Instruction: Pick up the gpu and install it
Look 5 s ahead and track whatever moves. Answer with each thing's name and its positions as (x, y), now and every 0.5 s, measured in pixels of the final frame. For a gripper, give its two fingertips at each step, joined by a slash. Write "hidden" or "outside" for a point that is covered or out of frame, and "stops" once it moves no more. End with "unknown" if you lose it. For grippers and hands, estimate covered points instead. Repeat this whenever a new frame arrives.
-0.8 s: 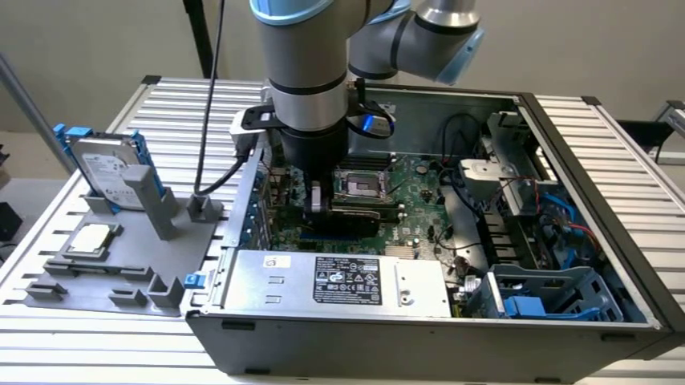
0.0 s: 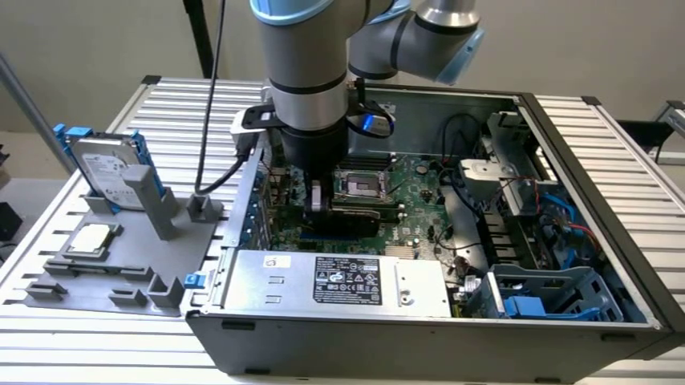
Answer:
gripper: (326, 215)/(326, 224) (326, 215)/(326, 224) (326, 215)/(326, 224) (326, 216)/(326, 225) (326, 217)/(326, 226) (326, 218)/(325, 227) (326, 218)/(325, 227) (326, 211)/(325, 224) (326, 201)/(326, 214) (327, 192)/(327, 200) (327, 192)/(327, 192)

